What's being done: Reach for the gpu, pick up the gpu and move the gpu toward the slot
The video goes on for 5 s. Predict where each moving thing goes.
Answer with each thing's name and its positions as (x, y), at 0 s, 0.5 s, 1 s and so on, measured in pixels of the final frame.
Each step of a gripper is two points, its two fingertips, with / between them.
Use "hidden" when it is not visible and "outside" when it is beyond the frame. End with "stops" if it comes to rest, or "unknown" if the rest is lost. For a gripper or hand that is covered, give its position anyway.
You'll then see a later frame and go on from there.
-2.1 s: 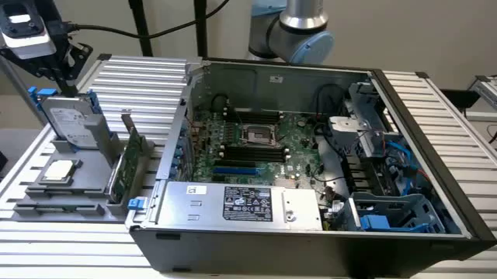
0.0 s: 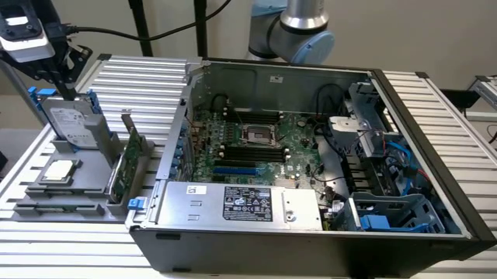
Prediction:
black two-finger gripper: (68, 100)/(73, 98) (73, 106)/(79, 104) (84, 112)/(89, 110) (93, 117)/(99, 115) (99, 120)/(104, 118) (100, 120)/(106, 119) (100, 120)/(106, 119) (96, 120)/(109, 120) (94, 122)/(112, 123) (93, 129)/(114, 129) (92, 135)/(115, 135)

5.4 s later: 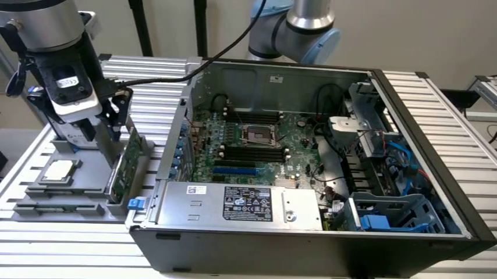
black two-finger gripper: (91, 140)/(116, 140) (93, 144)/(118, 144) (96, 148)/(120, 148) (98, 151)/(123, 151) (100, 155)/(125, 155) (102, 158)/(127, 158) (106, 160)/(128, 160) (109, 163)/(130, 163) (113, 166)/(131, 165) stops

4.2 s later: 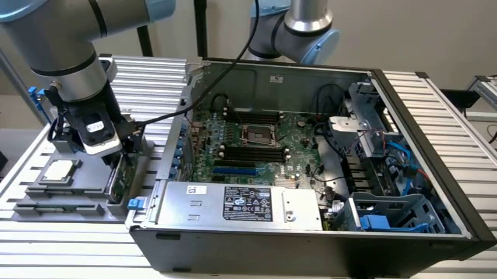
green graphics card: (126, 165) (126, 165) (126, 165) (126, 165) (126, 165) (126, 165) (125, 166) (123, 166) (122, 166) (119, 162) (115, 158)
black two-finger gripper: (113, 167)/(131, 166) (113, 167)/(131, 166) (113, 167)/(129, 166) (113, 167)/(128, 167) (114, 168)/(127, 167) (114, 168)/(127, 167) (114, 168)/(126, 167) (112, 167)/(125, 166) (111, 165)/(123, 164) (109, 159)/(121, 158) (106, 153)/(118, 152)

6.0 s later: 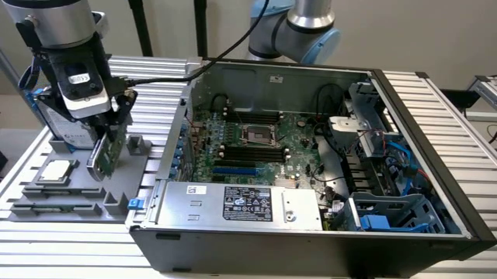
green graphics card: (109, 150) (110, 142) (114, 133) (123, 123) (133, 114) (142, 105) (156, 102) (171, 101) (188, 102) (207, 103) (224, 105)
black two-finger gripper: (101, 140)/(113, 140) (101, 131)/(114, 131) (105, 119)/(118, 121) (115, 108)/(128, 110) (125, 98)/(138, 100) (135, 88)/(148, 91) (150, 84)/(164, 87) (166, 83)/(180, 85) (183, 84)/(197, 86) (202, 86)/(215, 88) (219, 89)/(232, 91)

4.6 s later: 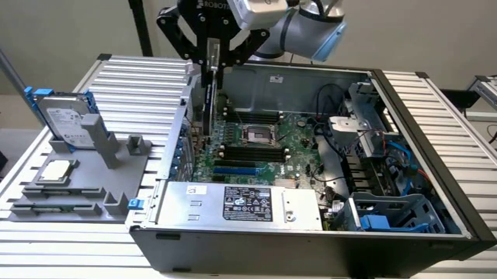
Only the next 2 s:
green graphics card: (210, 103) (227, 105) (242, 107) (255, 109) (266, 110)
black two-finger gripper: (206, 87)/(219, 88) (222, 90)/(236, 91) (237, 92)/(250, 94) (250, 95)/(263, 96) (260, 97)/(273, 98)

